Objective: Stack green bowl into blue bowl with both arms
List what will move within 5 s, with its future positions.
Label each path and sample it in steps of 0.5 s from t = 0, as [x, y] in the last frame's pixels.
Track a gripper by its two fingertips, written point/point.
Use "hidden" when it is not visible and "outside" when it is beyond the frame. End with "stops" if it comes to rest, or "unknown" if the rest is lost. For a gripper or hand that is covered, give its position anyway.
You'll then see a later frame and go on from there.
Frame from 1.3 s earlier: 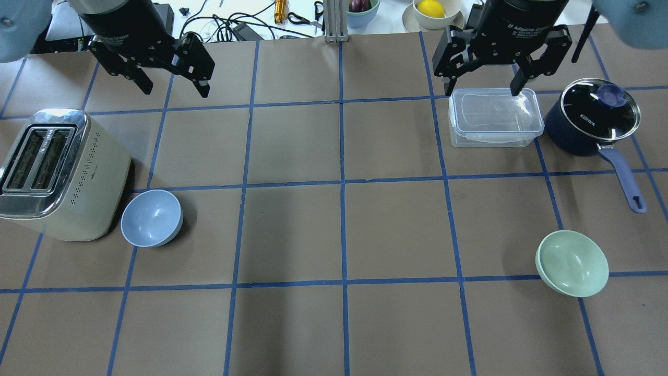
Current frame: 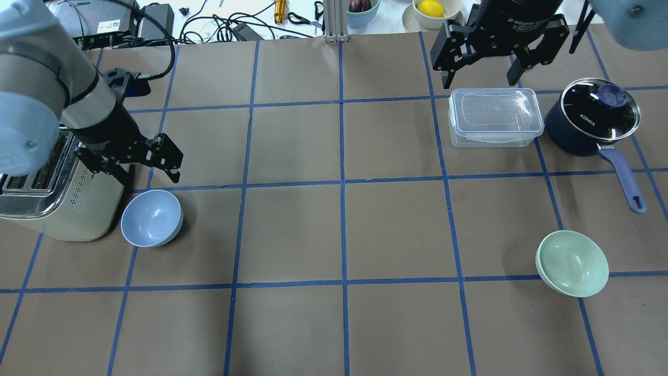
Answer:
blue bowl: [151, 218] [151, 218] [149, 218] [166, 209] [231, 194] [312, 196] [336, 196] [342, 193] stops
robot's left gripper: [132, 182]/[177, 179] [160, 213]/[198, 213] [165, 223]/[188, 225] [177, 215]/[179, 215] [255, 188]/[257, 188] [344, 185]/[346, 185] [359, 184]/[361, 184] [281, 145]/[315, 142] [172, 140]/[217, 142] [137, 110]/[190, 109] [135, 104]/[190, 103]
robot's right gripper: [447, 82]/[507, 81] [447, 83]/[507, 80] [447, 82]/[507, 80] [447, 82]/[507, 80] [447, 83]/[508, 80] [447, 83]/[507, 81] [448, 83]/[508, 80] [451, 86]/[511, 83] [485, 117]/[540, 113] [556, 174]/[605, 174] [576, 224]/[620, 223]

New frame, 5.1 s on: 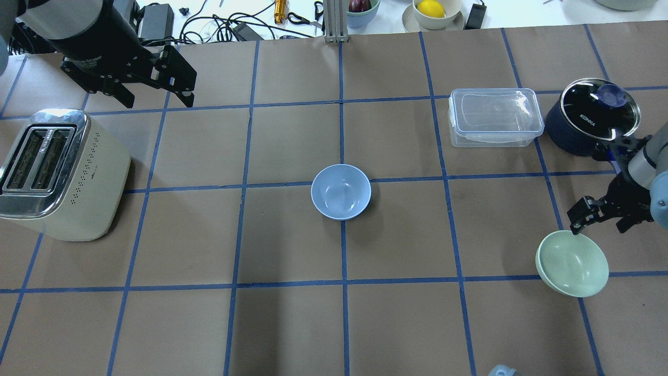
green bowl: [572, 263] [572, 263] [571, 266] [546, 245] [476, 201] [389, 179] [345, 177] [342, 188] stops
robot's right gripper: [575, 230]/[618, 229] [581, 260]/[612, 258] [596, 268]/[600, 267] [593, 243]/[594, 243] [507, 202]/[509, 202] [409, 179]/[411, 179] [373, 175]/[375, 176] [361, 156]/[393, 161] [401, 105]/[450, 108] [467, 90]/[525, 88] [475, 87]/[535, 86]

